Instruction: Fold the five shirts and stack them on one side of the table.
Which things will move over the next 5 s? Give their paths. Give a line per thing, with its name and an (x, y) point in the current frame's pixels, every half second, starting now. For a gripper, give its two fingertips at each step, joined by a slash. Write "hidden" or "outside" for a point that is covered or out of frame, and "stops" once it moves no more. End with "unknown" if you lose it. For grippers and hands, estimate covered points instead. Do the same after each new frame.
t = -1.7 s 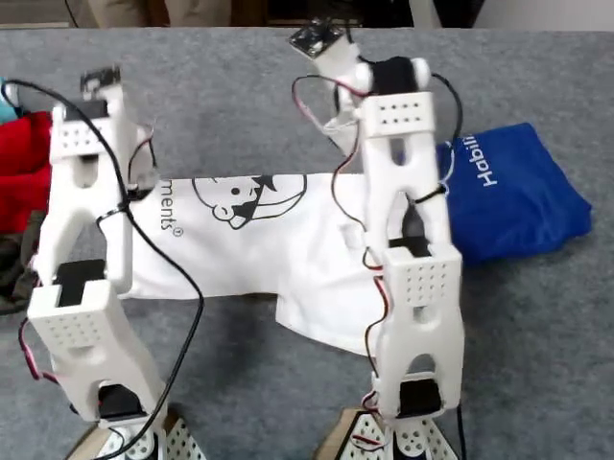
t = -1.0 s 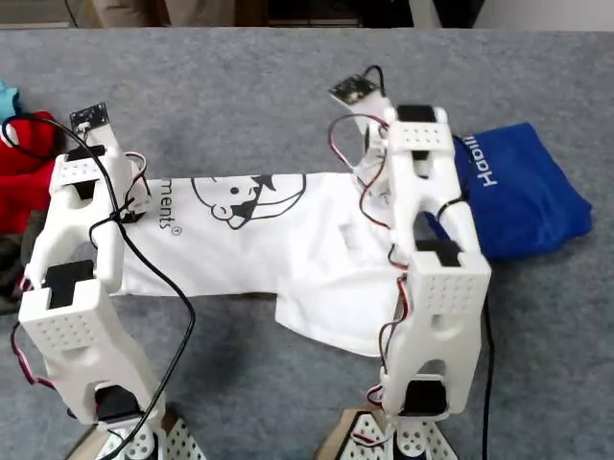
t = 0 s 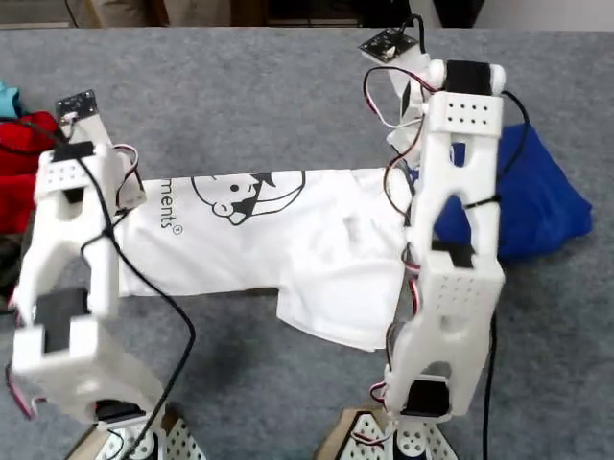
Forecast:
left gripper: (131, 224)/(124, 224) (116, 250)/(109, 253) (116, 265)/(108, 269) (124, 270)/(116, 274) stops
right gripper: (405, 184)/(413, 180) (394, 280)/(400, 273) (372, 329)/(376, 318) (348, 342)/(351, 326) (345, 345)/(348, 327) (345, 341)/(347, 331) (341, 335)/(344, 324) (338, 350)/(341, 327) (327, 351)/(329, 326) (323, 336)/(325, 328) (314, 308)/(316, 300)

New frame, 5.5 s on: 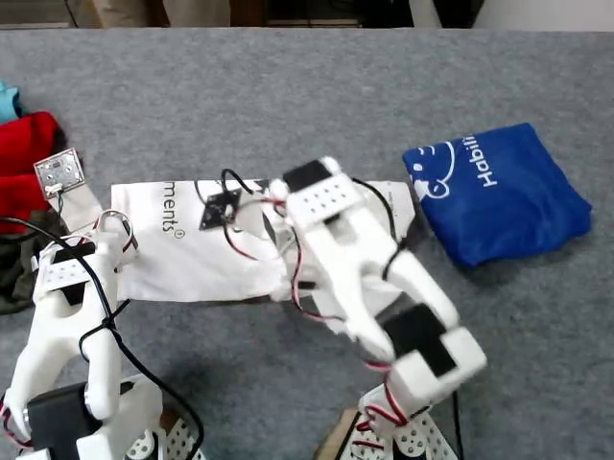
right gripper: (305, 279)/(308, 271) (319, 260)/(321, 252) (325, 241)/(329, 228) (323, 301)/(326, 290) (325, 316)/(328, 306) (334, 287)/(337, 279) (335, 269)/(338, 261) (325, 266)/(328, 259) (315, 263)/(318, 256) (314, 254)/(317, 246) (323, 241)/(326, 234)

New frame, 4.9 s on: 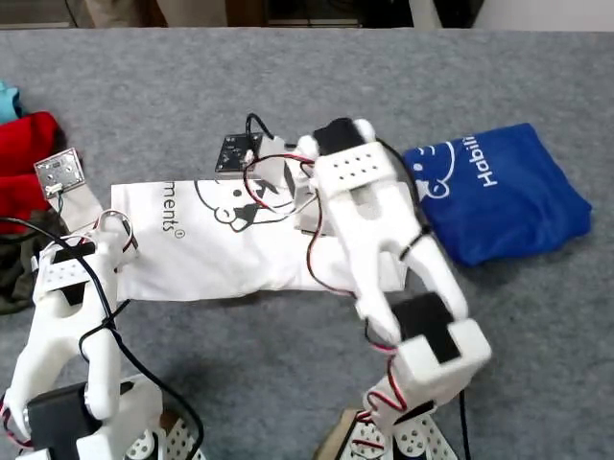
white printed T-shirt: (261, 238) (261, 238) (261, 238) (261, 238) (261, 238) (261, 238) (261, 238) (260, 238) (251, 236) (209, 228) (232, 229)
left gripper: (126, 271)/(118, 275) (126, 271)/(118, 275) (126, 271)/(118, 275) (120, 250)/(110, 254) (110, 231)/(91, 238) (119, 238)/(93, 242) (131, 249)/(102, 250) (126, 250)/(110, 250) (115, 239)/(107, 240) (76, 210)/(69, 211) (157, 211)/(151, 210)
right gripper: (323, 238)/(326, 230) (320, 256)/(323, 248) (329, 243)/(332, 235) (397, 241)/(401, 234) (420, 234)/(427, 229) (407, 235)/(414, 231) (390, 238)/(398, 236) (387, 238)/(394, 236) (388, 238)/(395, 236) (414, 233)/(422, 232) (473, 214)/(481, 214)

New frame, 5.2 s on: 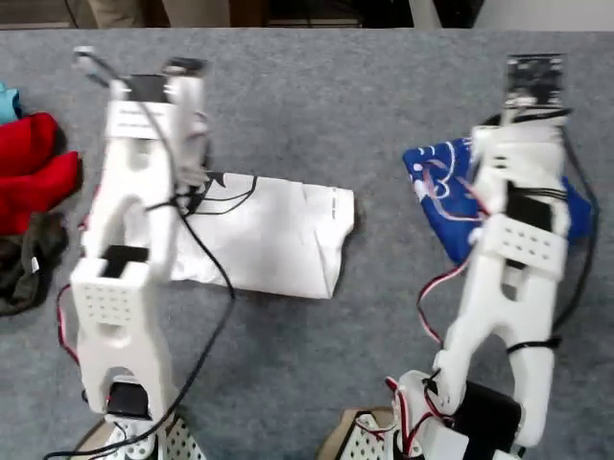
white printed T-shirt: (242, 230) (262, 231) (268, 233) stops
left gripper: (190, 211)/(183, 210) (269, 218)/(262, 216) (305, 243)/(298, 240) (324, 233)/(305, 229) (332, 222)/(305, 218) (294, 206)/(278, 203) (292, 222)/(281, 219) (314, 259)/(304, 255) (215, 206)/(205, 205) (195, 220)/(185, 219) (196, 240)/(186, 238)
right gripper: (497, 206)/(505, 207) (531, 208)/(538, 209) (531, 208)/(538, 209) (531, 208)/(538, 209) (530, 208)/(538, 209) (528, 208)/(535, 209) (527, 208)/(534, 209) (527, 208)/(534, 209) (442, 197)/(450, 194) (358, 198)/(365, 193) (350, 195)/(357, 190)

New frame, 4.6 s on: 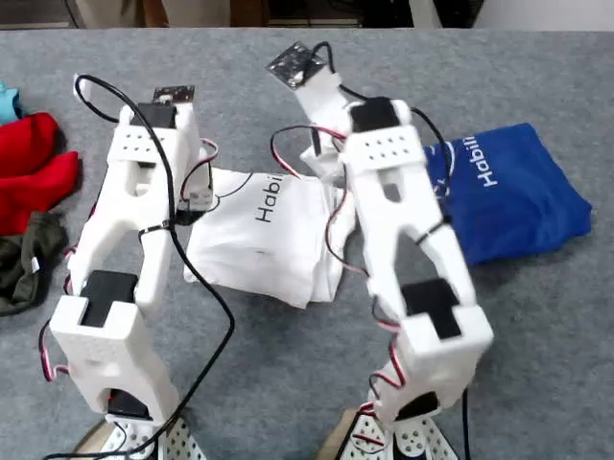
left gripper: (195, 226)/(185, 225) (196, 243)/(186, 241) (202, 250)/(192, 248) (177, 248)/(167, 248) (118, 260)/(109, 263) (95, 281)/(85, 285) (97, 282)/(87, 286) stops
right gripper: (342, 198)/(348, 194) (352, 194)/(359, 189) (361, 187)/(368, 182) (355, 214)/(361, 208) (334, 273)/(338, 265) (321, 290)/(324, 283) (327, 297)/(329, 290) (332, 304)/(335, 296) (336, 307)/(339, 299) (340, 307)/(342, 300) (344, 308)/(347, 301)

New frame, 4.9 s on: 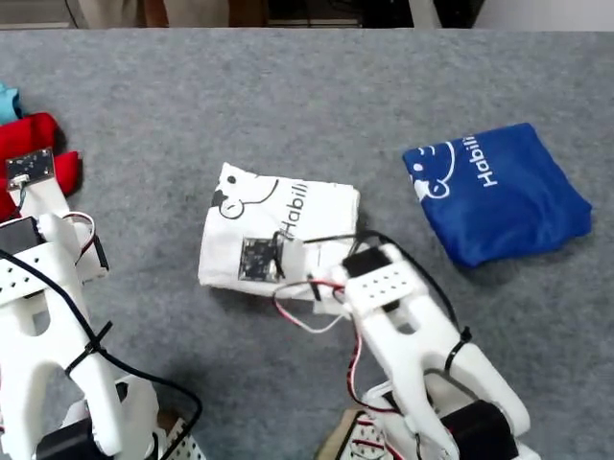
left gripper: (99, 285)/(89, 288) (99, 285)/(89, 288) (99, 285)/(89, 288) (92, 287)/(83, 292) (76, 294)/(67, 299) (60, 299)/(52, 305) (52, 300)/(43, 305) stops
right gripper: (342, 308)/(345, 300) (352, 310)/(355, 303) (381, 287)/(387, 280) (362, 286)/(380, 279) (326, 285)/(359, 281) (297, 273)/(341, 287) (294, 271)/(336, 288) (297, 272)/(340, 288) (298, 271)/(343, 286) (302, 269)/(335, 282) (310, 267)/(326, 277)

